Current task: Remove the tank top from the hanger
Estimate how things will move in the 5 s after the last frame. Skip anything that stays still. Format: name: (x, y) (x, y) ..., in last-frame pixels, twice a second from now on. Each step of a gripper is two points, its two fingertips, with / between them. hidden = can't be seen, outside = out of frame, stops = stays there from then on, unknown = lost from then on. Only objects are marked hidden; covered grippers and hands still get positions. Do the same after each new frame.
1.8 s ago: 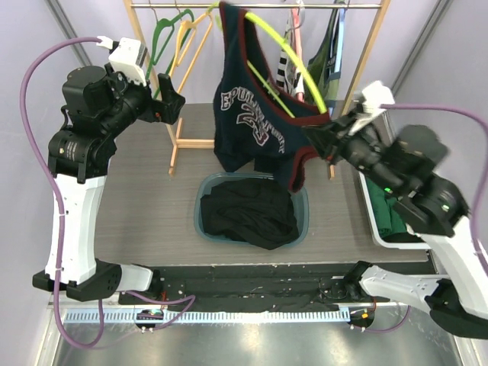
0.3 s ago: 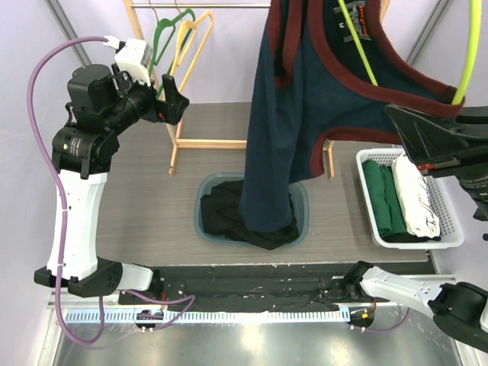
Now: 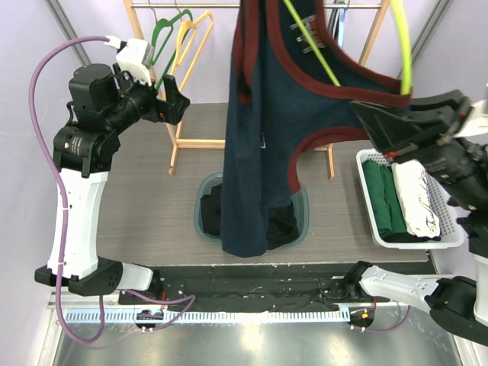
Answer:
navy tank top with maroon trim: (290, 114) (266, 137) (251, 164) (251, 183) (248, 197) (244, 200) (242, 201) (238, 196) (238, 191) stops
lime green hanger: (351, 34) (299, 73) (260, 116) (251, 141) (240, 159) (230, 164) (226, 164) (223, 158) (223, 153) stops
robot's left gripper: (158, 91)/(188, 100) (160, 92)/(189, 101) (162, 92)/(190, 105) (168, 105)/(188, 141) (191, 114)/(198, 156) (212, 127)/(211, 167) (217, 149)/(216, 155) (215, 142)/(216, 146) (214, 137)/(215, 141) stops
robot's right gripper: (349, 97)/(352, 93) (313, 122)/(317, 119) (309, 170)/(311, 166) (304, 182)/(307, 179) (293, 191)/(294, 187) (286, 190)/(287, 186) (282, 187)/(284, 183) (293, 169)/(318, 148) (309, 171)/(330, 161) (286, 167)/(298, 162) (292, 156)/(293, 156)

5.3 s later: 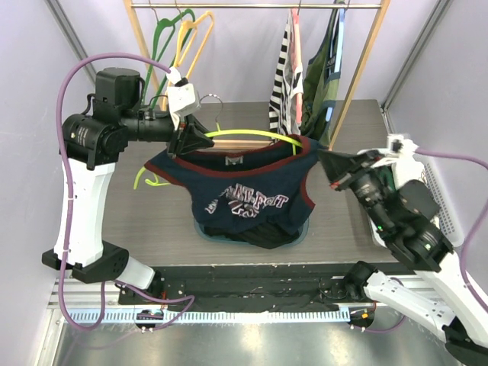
navy tank top with maroon trim: (240, 187) (247, 191) (238, 204) (238, 207) (239, 207) (239, 206) (239, 206) (242, 201) (246, 194) (245, 192) (243, 191)
lime green hanger: (224, 153) (232, 151) (241, 156) (249, 163) (253, 168) (250, 172) (252, 176) (268, 166) (286, 153) (289, 155) (303, 169)
robot's left gripper: (213, 139)/(214, 143) (214, 140)/(215, 144) (223, 140)/(224, 144) (246, 148)/(246, 152) (250, 149)/(249, 154) (249, 151)/(248, 156) (249, 153)/(248, 157) (231, 112)/(239, 147) (224, 131)/(234, 146) (232, 131)/(232, 131) (221, 121)/(221, 121)
robot's right gripper: (319, 149)/(320, 149) (336, 161)/(337, 161) (304, 172)/(325, 162) (292, 169)/(309, 147) (280, 175)/(289, 160) (286, 180)/(291, 171) (289, 180)/(291, 177) (308, 172)/(310, 170) (318, 162)/(321, 159) (318, 166)/(321, 163) (332, 182)/(335, 179)

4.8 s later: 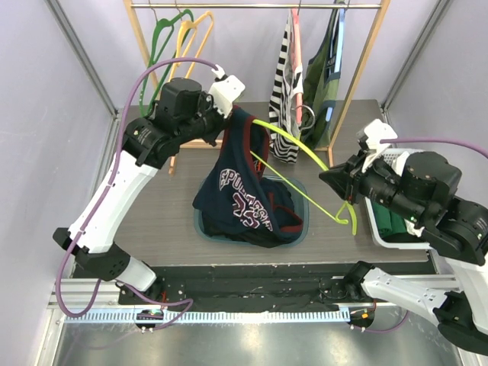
navy tank top with maroon trim: (244, 191) (241, 192) (248, 206) (249, 211) stops
lime green hanger: (291, 158) (318, 183) (340, 157) (326, 150) (312, 143) (293, 128) (272, 110) (258, 89) (247, 67) (244, 58) (246, 63)
robot's left gripper: (226, 124)/(226, 124) (216, 118)/(216, 118) (244, 166)/(244, 166) (245, 208)/(245, 208) (241, 214)/(241, 214) (238, 196)/(244, 215) (232, 165)/(242, 190) (197, 149)/(206, 168) (198, 147)/(208, 165) (193, 149)/(203, 168) (187, 157)/(196, 175)
robot's right gripper: (322, 173)/(326, 170) (349, 195)/(352, 192) (375, 179)/(379, 177) (340, 164)/(343, 162) (338, 158)/(341, 156) (325, 142)/(329, 141) (293, 111)/(298, 110) (262, 94)/(267, 93) (257, 76)/(261, 75) (249, 65)/(253, 64) (247, 62)/(252, 61)

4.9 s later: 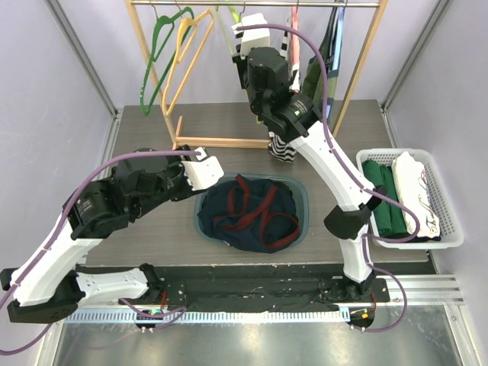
lime green hanger: (244, 55) (256, 102) (274, 138) (265, 124) (256, 110) (249, 92) (260, 102) (266, 108) (263, 107) (263, 103) (261, 102)
orange-yellow hanger: (186, 56) (147, 51) (139, 78) (151, 82) (163, 85) (186, 68) (176, 77) (170, 84) (172, 87) (171, 84) (168, 85)
dark green hanger: (163, 55) (163, 55) (164, 65) (160, 73) (156, 81) (144, 90) (147, 89) (149, 88) (149, 88) (149, 88) (146, 91)
wooden clothes rack: (255, 78) (255, 78) (245, 90) (244, 93) stops
striped top on pink hanger: (286, 88) (286, 88) (284, 96) stops
robot's left gripper: (187, 157)/(197, 175) (180, 139)/(199, 170) (206, 125)/(223, 161) (218, 130)/(232, 165) (217, 130)/(230, 164) (198, 115)/(216, 142) (183, 93)/(206, 113) (171, 88)/(194, 106) (187, 85)/(210, 109) (219, 81)/(238, 103) (223, 70)/(243, 98)
robot's right gripper: (249, 60)/(253, 59) (263, 113)/(266, 111) (295, 153)/(298, 150) (290, 149)/(294, 146) (279, 120)/(283, 118) (264, 112)/(268, 111) (285, 116)/(289, 115) (286, 116)/(290, 115) (276, 111)/(281, 110) (279, 105)/(283, 104) (274, 107)/(278, 106)

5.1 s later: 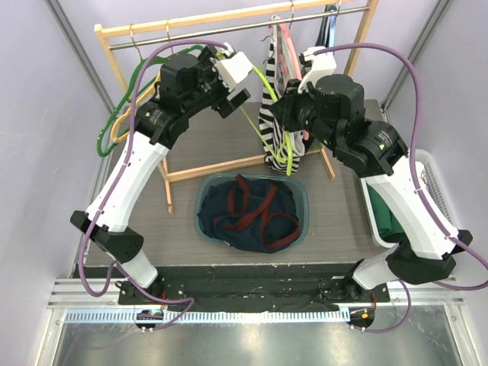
lime green hanger: (261, 102) (269, 99) (278, 97) (279, 130) (278, 153) (275, 167) (273, 179) (269, 184) (276, 192) (265, 180) (265, 165)
orange-yellow hanger: (168, 85) (164, 83) (160, 80) (162, 88) (166, 91) (171, 89) (183, 88) (179, 88) stops
dark green hanger: (146, 91) (142, 91) (138, 90) (149, 94) (154, 95) (154, 94) (156, 93) stops
robot's left gripper: (218, 67)/(239, 95) (194, 57)/(218, 81) (193, 62)/(216, 85) (194, 68)/(218, 93) (223, 120)/(225, 163) (240, 134)/(241, 169) (245, 137)/(245, 166) (254, 141)/(255, 157) (260, 158)/(260, 160) (243, 144)/(243, 146) (241, 133)/(245, 158)
robot's right gripper: (274, 107)/(278, 107) (280, 98)/(284, 97) (297, 104)/(301, 104) (299, 119)/(303, 118) (307, 167)/(310, 164) (298, 170)/(301, 167) (298, 179)/(301, 176) (299, 181)/(302, 178) (305, 191)/(315, 180) (321, 201)/(327, 194) (321, 200)/(323, 198)

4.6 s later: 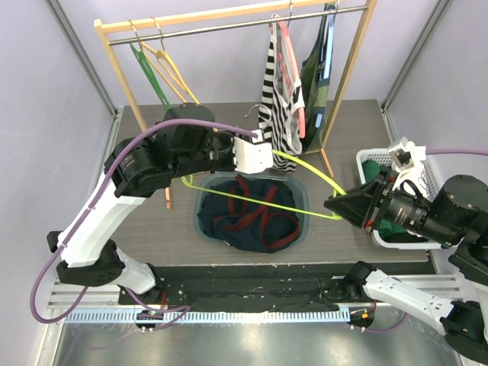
lime green hanger: (264, 178) (266, 163) (268, 147) (270, 131) (271, 115) (266, 102) (236, 98) (238, 75) (221, 70) (224, 61) (211, 65)
orange-yellow hanger: (177, 85) (178, 87) (180, 89) (182, 90) (183, 92) (184, 93) (181, 93) (181, 90) (177, 88) (183, 83) (176, 77)
dark green hanger: (157, 90) (159, 91) (161, 92) (163, 93) (165, 94) (166, 95) (165, 95) (165, 93) (157, 92) (160, 83) (155, 80)
robot's left gripper: (243, 144)/(243, 146) (240, 125)/(246, 165) (218, 91)/(238, 130) (162, 56)/(200, 88) (136, 41)/(184, 66) (114, 43)/(166, 61) (114, 50)/(163, 64) (93, 53)/(146, 62) (94, 58)/(146, 65) (96, 59)/(148, 66) (98, 60)/(149, 67)
robot's right gripper: (323, 200)/(326, 197) (321, 200)/(323, 198) (348, 182)/(350, 179) (335, 160)/(339, 158) (333, 146)/(337, 144) (304, 118)/(308, 116) (248, 122)/(252, 119) (257, 102)/(262, 99) (238, 98)/(243, 95) (243, 85)/(248, 83) (229, 92)/(233, 90)

